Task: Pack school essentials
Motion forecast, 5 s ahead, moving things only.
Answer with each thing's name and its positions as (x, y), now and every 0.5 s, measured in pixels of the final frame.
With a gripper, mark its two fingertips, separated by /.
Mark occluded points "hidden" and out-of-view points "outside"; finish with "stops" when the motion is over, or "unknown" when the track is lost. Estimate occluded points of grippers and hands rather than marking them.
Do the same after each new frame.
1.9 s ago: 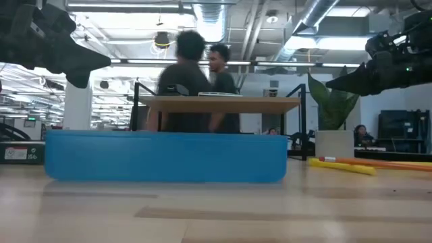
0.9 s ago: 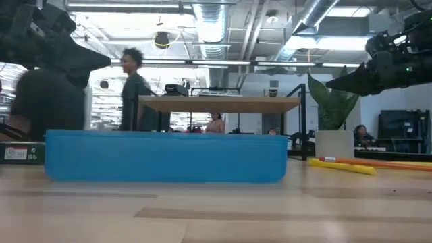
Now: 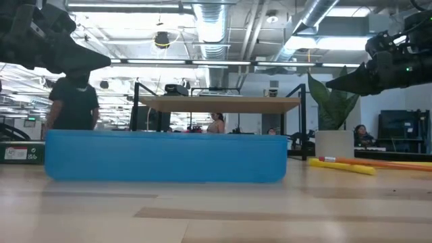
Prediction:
robot's left gripper: (109, 63)/(109, 63) (109, 63)/(109, 63) (109, 63)/(109, 63) (109, 63)/(109, 63) (109, 63)/(109, 63) (109, 62)/(109, 62) (111, 47)/(111, 47) (111, 33)/(111, 33) (111, 32)/(111, 32) (111, 35)/(111, 35) (111, 39)/(111, 39)
robot's right gripper: (327, 85)/(327, 86) (327, 85)/(327, 86) (327, 85)/(327, 86) (327, 85)/(327, 86) (327, 85)/(327, 86) (327, 85)/(327, 86) (326, 61)/(326, 63) (325, 15)/(324, 17) (309, 10)/(307, 12) (315, 55)/(312, 59) (327, 112)/(317, 117)

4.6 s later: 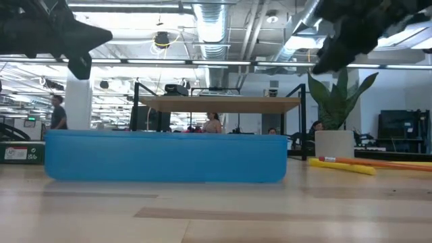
orange pencil with pink eraser: (378, 164) (378, 164) (378, 164) (378, 164) (378, 169) (378, 173) (378, 173) (379, 173) (380, 174) (385, 178) (387, 180)
robot's right gripper: (316, 68)/(312, 72) (331, 121)/(320, 124) (335, 154)/(323, 154) (339, 179)/(329, 176) (324, 146)/(323, 146) (324, 124)/(321, 127) (334, 175)/(321, 175) (328, 185)/(325, 184) (320, 156)/(320, 156) (321, 132)/(320, 132) (309, 152)/(311, 151)

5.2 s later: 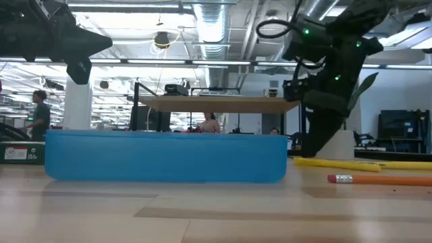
yellow highlighter: (337, 164) (336, 163) (339, 163) (339, 161) (349, 162) (377, 172) (390, 176) (390, 177) (381, 175) (363, 169) hidden
orange pencil with pink eraser: (387, 180) (387, 180) (387, 180) (387, 180) (389, 181) (393, 182) (395, 183) (403, 187) (417, 194) stops
robot's right gripper: (305, 157)/(308, 156) (310, 174)/(311, 172) (311, 163)/(311, 163) (311, 163)/(311, 163) (300, 145)/(300, 146) (297, 121)/(296, 122) (377, 126)/(365, 129) (395, 184)/(374, 181) (354, 183)/(345, 181) (335, 170)/(333, 169) (318, 134)/(318, 134)

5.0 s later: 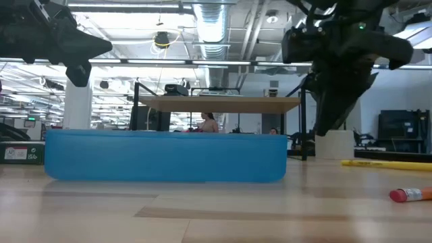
robot's left gripper: (111, 47)/(111, 47) (111, 47)/(111, 47) (110, 45)/(110, 45) (110, 45)/(110, 45) (110, 44)/(110, 44) (111, 37)/(111, 37) stops
robot's right gripper: (318, 134)/(318, 134) (338, 125)/(338, 125) outside outside outside outside outside outside outside outside outside

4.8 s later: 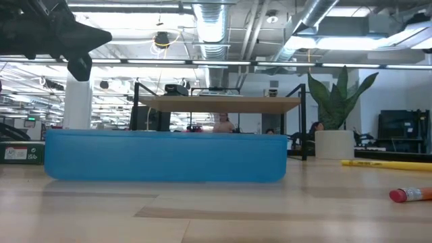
yellow highlighter: hidden hidden hidden hidden (408, 226) (396, 213) (380, 197) (370, 188) stops
orange pencil with pink eraser: (418, 194) (417, 194) (417, 194) (417, 194) (417, 194) (399, 186) (376, 176) (354, 169) (347, 167) stops
robot's right gripper: outside outside outside outside outside (371, 209)/(365, 206) (324, 168)/(321, 167) (324, 158)/(316, 154) (329, 77)/(319, 81) (348, 133)/(335, 137) (328, 156)/(300, 157)

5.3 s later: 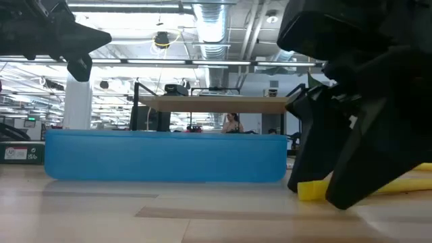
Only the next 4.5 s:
yellow highlighter: (370, 188) (365, 188) (367, 187) (373, 183) (377, 183) (379, 183) (380, 182) (379, 180) (380, 177) (374, 175)
robot's right gripper: (335, 214)/(297, 200) (328, 226)/(318, 220) (326, 201)/(318, 198) (325, 171)/(318, 170) (334, 155)/(331, 154) (357, 186)/(340, 180) (356, 193)/(348, 189) (354, 191)/(350, 189) (346, 175)/(343, 173) (332, 156)/(331, 155)

